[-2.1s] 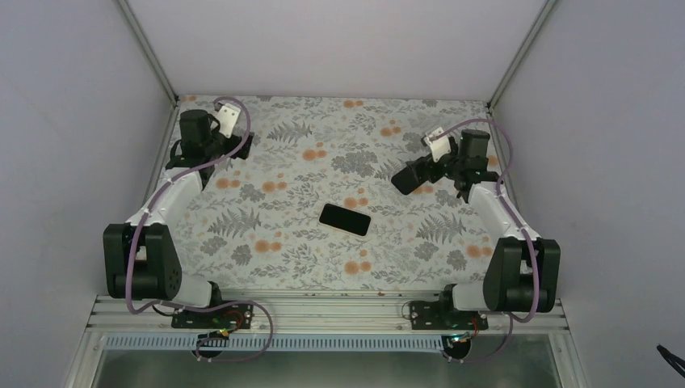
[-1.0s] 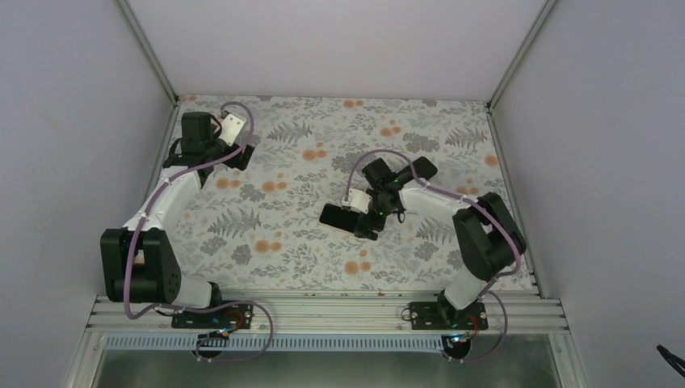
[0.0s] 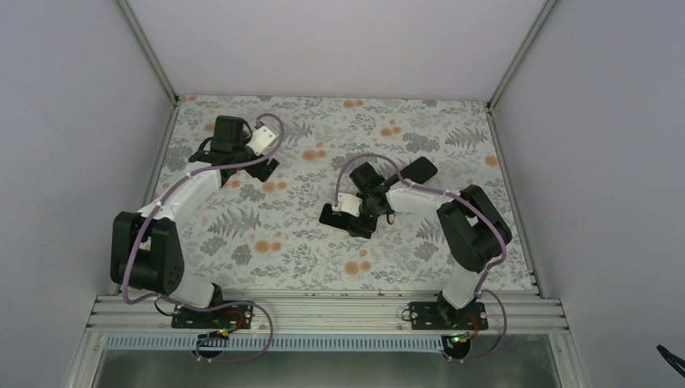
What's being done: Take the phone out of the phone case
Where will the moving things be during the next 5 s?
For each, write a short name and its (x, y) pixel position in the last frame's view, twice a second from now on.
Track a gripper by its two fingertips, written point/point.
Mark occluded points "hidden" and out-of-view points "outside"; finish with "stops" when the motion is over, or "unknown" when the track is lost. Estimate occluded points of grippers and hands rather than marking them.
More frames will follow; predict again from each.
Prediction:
black phone with teal edge: (345, 220) (341, 205) (337, 195) (336, 190) (331, 178) (335, 182) (335, 182) (333, 189) (332, 203) (337, 194) (339, 189)
beige phone case: (345, 220) (341, 205) (337, 195) (336, 190) (331, 178) (335, 182) (335, 182) (333, 189) (332, 203) (337, 194) (339, 189)
robot's left gripper: (254, 142)/(278, 164) (303, 155)/(314, 174) (319, 181)/(323, 193) (325, 192)/(325, 193) (314, 178)/(314, 180) (320, 187)/(320, 189) (320, 185)/(320, 188) (318, 176)/(318, 179) (313, 201)/(312, 204) (319, 191)/(318, 193) (319, 189)/(319, 192)
robot's right gripper: (352, 235)/(358, 211) (346, 220)/(352, 193) (344, 209)/(352, 183) (341, 206)/(350, 178) (371, 197)/(379, 164) (360, 191)/(362, 163) (359, 189)/(361, 164) (361, 177)/(362, 155) (373, 155)/(378, 130) (360, 207)/(361, 176) (358, 199)/(362, 168)

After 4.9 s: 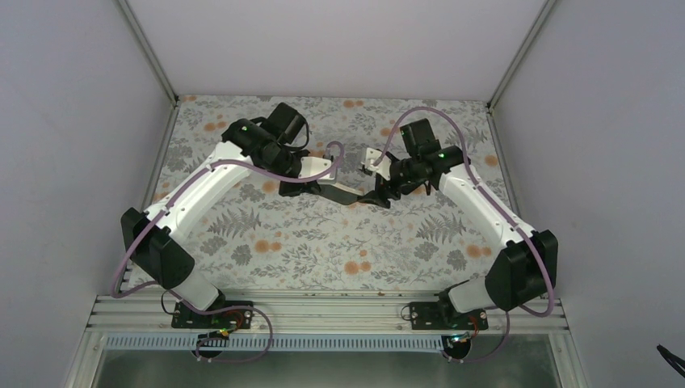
black phone with teal edge: (338, 192) (341, 174) (335, 190) (337, 188) (338, 187) (338, 185) (335, 182) (335, 182) (334, 169) (362, 111) (389, 39)
beige phone case: (338, 192) (341, 174) (335, 190) (337, 188) (338, 187) (338, 185) (335, 182) (335, 182) (334, 169) (362, 111) (389, 39)
robot's left gripper: (320, 189)/(319, 192) (323, 174)/(323, 177) (318, 188)/(317, 191) (319, 186)/(319, 189) (320, 185)/(320, 188) (320, 183)/(320, 186) (317, 181)/(317, 184) (316, 181)/(317, 184) (315, 161)/(317, 175) (289, 34)/(315, 82) (353, 41)/(379, 77)
robot's right gripper: (359, 200)/(362, 169) (366, 178)/(370, 149) (375, 184)/(376, 154) (369, 195)/(369, 168) (365, 190)/(366, 163) (364, 188)/(366, 162) (356, 181)/(360, 155) (334, 181)/(330, 157) (331, 173)/(330, 171) (376, 112)/(376, 111) (396, 46)/(397, 46)

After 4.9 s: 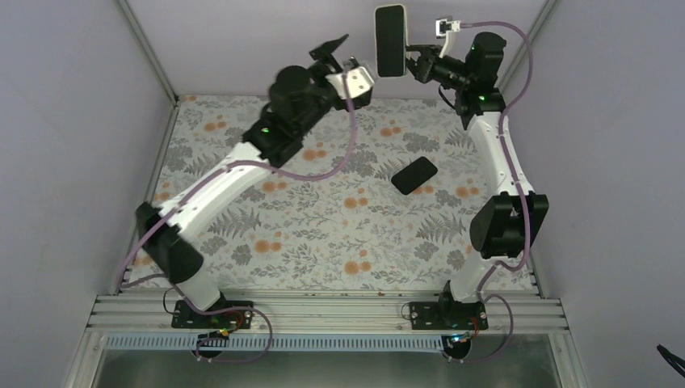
black phone with teal edge: (391, 41) (378, 31) (376, 27) (368, 30) (362, 33) (361, 33) (361, 33) (367, 33) (367, 28) (371, 29) (367, 38)
beige phone case: (391, 41) (378, 31) (376, 27) (368, 30) (362, 33) (361, 33) (361, 33) (368, 33) (368, 28) (372, 29) (373, 38)
robot's left gripper: (347, 37)/(373, 76) (358, 32)/(388, 62) (358, 35)/(388, 66) (359, 38)/(388, 70) (357, 40)/(385, 71) (354, 38)/(381, 70) (345, 40)/(375, 67) (353, 47)/(374, 59) (362, 46)/(373, 50) (368, 52)/(373, 54) (366, 58)/(369, 61)
robot's right gripper: (397, 50)/(399, 49) (385, 44)/(386, 44) (382, 41)/(383, 41) (375, 43)/(376, 43) (371, 45)/(372, 45) (371, 45)/(372, 45) (369, 43)/(371, 43) (370, 47)/(371, 47) (369, 44)/(370, 43) (371, 49)/(373, 48) (374, 56)/(375, 55)

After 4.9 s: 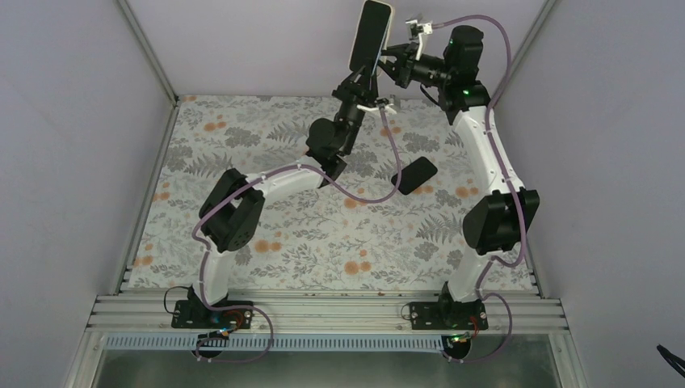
black phone with teal edge: (370, 38) (346, 41) (238, 42) (241, 115) (246, 181) (258, 192) (259, 193) hidden (259, 193) stops
beige phone case: (371, 38) (380, 39) (401, 80) (375, 130) (352, 171) stops
robot's left gripper: (366, 58)/(370, 61) (334, 48)/(335, 50) (234, 56)/(236, 57) (239, 157)/(239, 158) (245, 183)/(245, 184) (261, 189)/(261, 215) (315, 142)/(320, 176) (370, 134)/(381, 160) (381, 127)/(398, 151) (379, 142)/(393, 165) (374, 144)/(389, 166)
robot's right gripper: (374, 56)/(375, 56) (390, 49)/(392, 48) (411, 89)/(412, 89) (370, 176)/(370, 175) (360, 179)/(361, 178) (361, 178)/(376, 170) (397, 161)/(422, 142) (438, 188)/(442, 187) (440, 196)/(440, 196) (442, 185)/(442, 185) (441, 142)/(441, 142)

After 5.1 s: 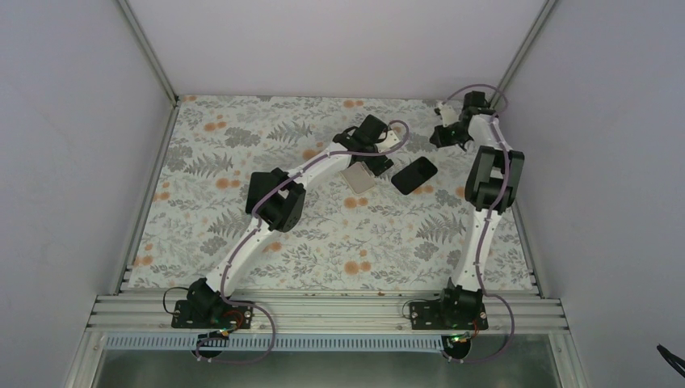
black phone in black case: (414, 175) (414, 175) (415, 188) (414, 190) stops
robot's left gripper: (374, 144)/(389, 167) (373, 144)/(388, 167) (372, 145)/(387, 168) (371, 140)/(386, 164) (368, 133)/(383, 157) (361, 130)/(377, 154) stops
robot's right gripper: (431, 141)/(431, 141) (415, 152)/(415, 152) (427, 175)/(427, 175) (425, 180)/(443, 162) (436, 195)/(436, 167) (427, 200)/(425, 174) (426, 201)/(425, 176) (424, 205)/(424, 183) (419, 205)/(432, 184) stops

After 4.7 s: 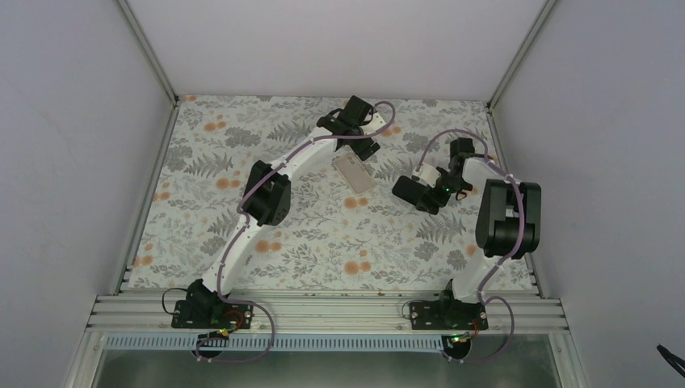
black phone in black case: (416, 194) (416, 194) (415, 190) (402, 178) (385, 172) (369, 158) (350, 162) (339, 181) (337, 194) (326, 181) (328, 176)
robot's left gripper: (358, 127)/(374, 150) (358, 128)/(374, 151) (371, 134)/(382, 158) (373, 155)/(381, 170) (377, 160)/(380, 164) (369, 153)/(369, 154) (336, 158)/(335, 161) (331, 167)/(330, 170) (328, 187)/(326, 190) (319, 175)/(318, 178) (321, 170)/(321, 173)
robot's right gripper: (418, 209)/(430, 186) (418, 210)/(430, 187) (421, 209)/(430, 190) (399, 180)/(409, 157) (386, 181)/(396, 159) (388, 188)/(398, 157) (379, 179)/(378, 145) (365, 185)/(360, 155) (362, 167)/(359, 139) (364, 196)/(357, 166) (355, 193)/(349, 169)

